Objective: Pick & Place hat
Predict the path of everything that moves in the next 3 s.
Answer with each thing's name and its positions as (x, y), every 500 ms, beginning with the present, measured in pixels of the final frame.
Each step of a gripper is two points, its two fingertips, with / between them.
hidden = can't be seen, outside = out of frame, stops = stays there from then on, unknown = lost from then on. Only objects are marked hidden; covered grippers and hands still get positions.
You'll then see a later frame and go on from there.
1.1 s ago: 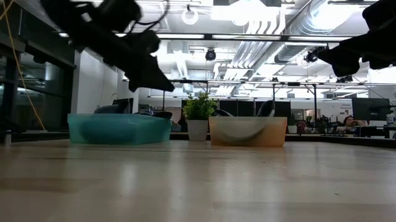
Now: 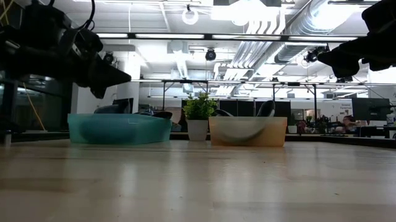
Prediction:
robot's left gripper: (129, 79)/(129, 79) (114, 70)/(114, 70) (94, 61)/(94, 61) (99, 55)/(99, 55) (103, 58)/(103, 58) stops

